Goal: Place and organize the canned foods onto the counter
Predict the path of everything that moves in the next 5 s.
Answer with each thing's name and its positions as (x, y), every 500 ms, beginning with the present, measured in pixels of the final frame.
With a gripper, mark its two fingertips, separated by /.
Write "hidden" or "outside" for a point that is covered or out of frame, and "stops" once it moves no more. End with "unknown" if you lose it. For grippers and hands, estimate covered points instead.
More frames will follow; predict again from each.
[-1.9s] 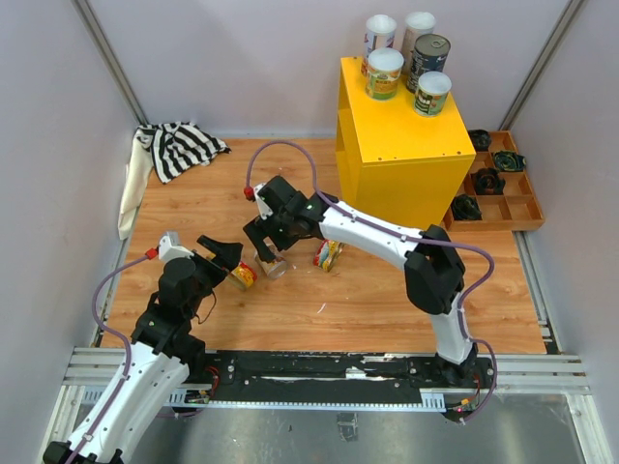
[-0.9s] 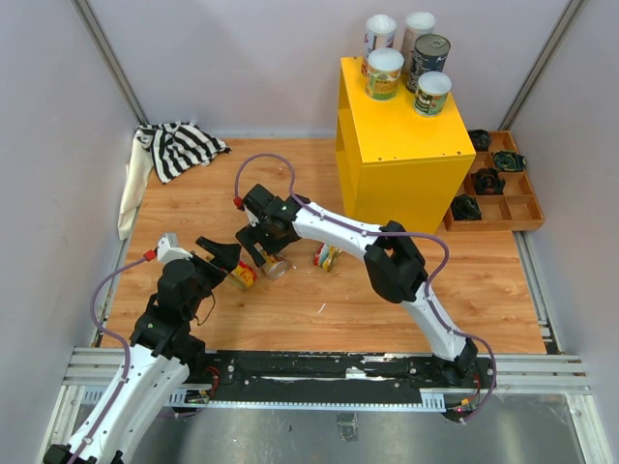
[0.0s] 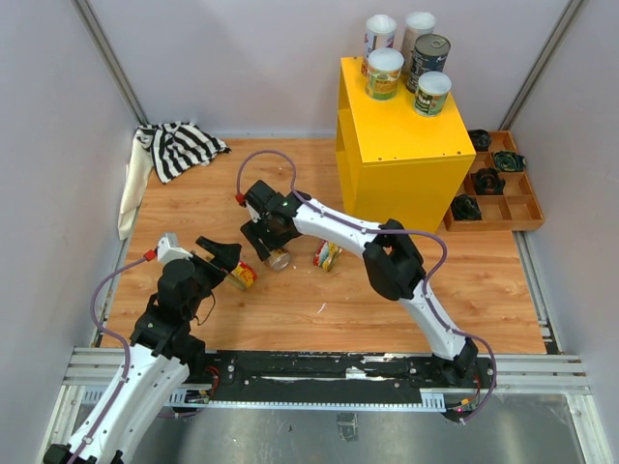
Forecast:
yellow can with white lid: (275, 254) (272, 224) (277, 186) (321, 117) (361, 107) (382, 112) stops
robot's right gripper: (263, 259)/(279, 246) (258, 225)/(275, 210) (260, 183)/(280, 166) (299, 114)/(326, 100) (350, 98)/(379, 88) (370, 107)/(399, 100) (373, 108)/(401, 101) (369, 110)/(406, 102) (374, 115)/(411, 107) (376, 121)/(405, 115) (380, 122)/(399, 118)

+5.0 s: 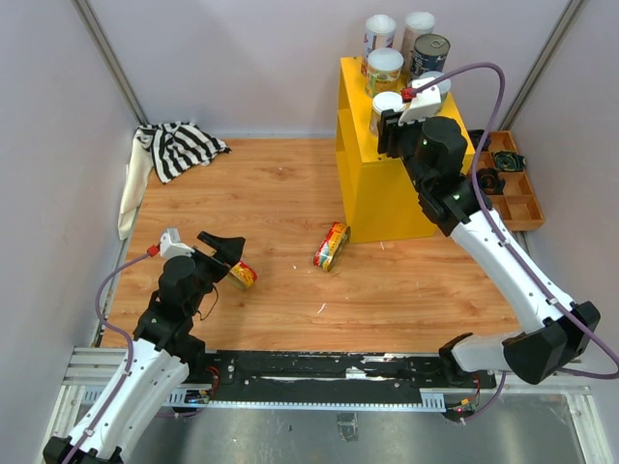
yellow can with white lid: (386, 114) (386, 106) (391, 100) (395, 96) stops
robot's right gripper: (380, 122)/(399, 118) (379, 117)/(399, 113) (384, 108)/(404, 106) (386, 107)/(405, 104) (383, 105)/(405, 102) (380, 109)/(407, 104) (407, 110)/(429, 107) (434, 112)/(454, 113) (430, 116)/(448, 117) (432, 112)/(450, 113) (425, 125)/(447, 126)

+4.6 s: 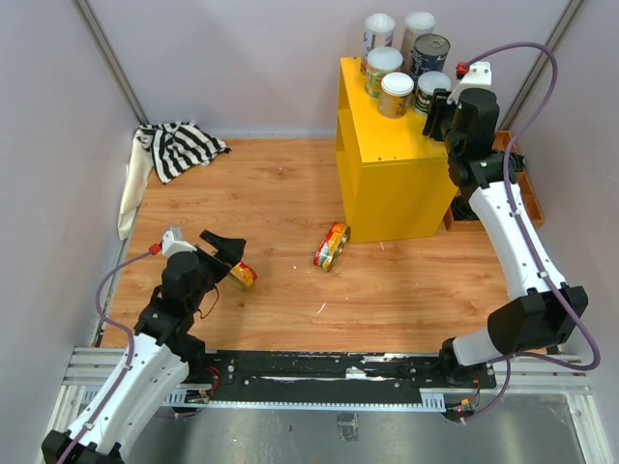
robot's left gripper: (223, 258)/(242, 239) (217, 247)/(237, 229) (217, 247)/(237, 230) (220, 251)/(241, 235) (222, 253)/(243, 238) (221, 253)/(242, 238) (221, 254)/(242, 239) (219, 254)/(241, 239) stops
robot's right gripper: (431, 112)/(450, 114) (413, 131)/(437, 131) (357, 192)/(386, 181) (317, 247)/(344, 236) (304, 251)/(335, 246) (316, 251)/(348, 250) (317, 250)/(347, 250) (316, 249)/(341, 249) (320, 257)/(334, 254) (303, 253)/(316, 242) (298, 218)/(311, 203)

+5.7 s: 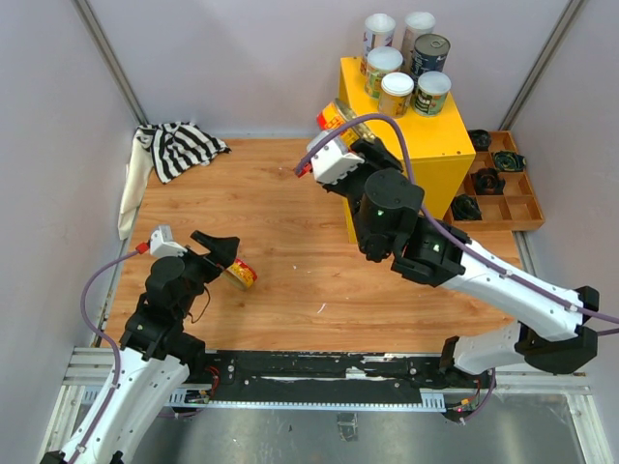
oval red and yellow tin: (347, 128) (404, 110) (428, 119) (426, 125) (428, 127) (428, 127) hidden (415, 131) stops
robot's right gripper: (358, 152)/(376, 138) (408, 134)/(427, 122) (428, 133)/(444, 122) (424, 134)/(437, 122) (417, 133)/(447, 114) (410, 138)/(443, 121) (400, 145)/(436, 131) (411, 140)/(458, 129) (408, 147)/(452, 137) (406, 144)/(444, 137) (410, 142)/(443, 137)

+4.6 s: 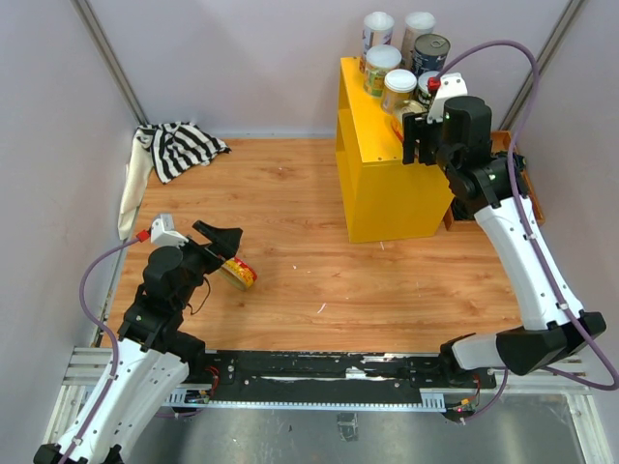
oval red and yellow tin: (414, 131) (421, 133) (436, 140) (450, 139) (449, 135) stops
robot's left gripper: (217, 244)/(239, 228) (217, 243)/(238, 228) (216, 245)/(238, 229) (216, 245)/(238, 230) (216, 245)/(237, 230) (216, 245)/(237, 230) (216, 245)/(236, 229) (214, 247)/(234, 231) (210, 254)/(228, 235) (205, 262)/(221, 239) (202, 264)/(217, 240)
robot's right gripper: (406, 142)/(440, 136) (413, 146)/(446, 141) (428, 152)/(462, 150) (438, 150)/(472, 150) (436, 144)/(469, 145) (435, 142)/(468, 143) (429, 144)/(469, 144) (436, 135)/(478, 136) (383, 134)/(427, 121) (291, 230)/(318, 203) (260, 273)/(281, 249)

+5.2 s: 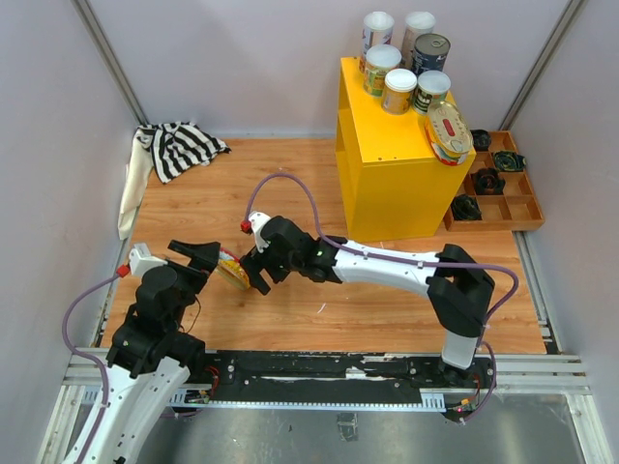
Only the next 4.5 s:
oval red and yellow tin: (234, 269) (234, 269) (233, 268) (231, 267) (233, 262) (234, 257) (245, 246) (286, 211) (356, 175) (391, 162)
robot's left gripper: (201, 266)/(216, 242) (199, 268)/(214, 244) (196, 271)/(211, 247) (195, 273)/(210, 249) (193, 271)/(208, 246) (189, 266)/(203, 242) (186, 260)/(200, 237) (193, 249)/(209, 227) (198, 243)/(215, 222) (203, 239)/(221, 220)
robot's right gripper: (251, 283)/(271, 261) (235, 283)/(255, 261) (232, 285)/(250, 266) (234, 284)/(244, 273) (234, 286)/(244, 277) (237, 282)/(249, 273) (251, 265)/(263, 256) (290, 227)/(303, 223) (356, 189)/(366, 194) (393, 168)/(397, 180)

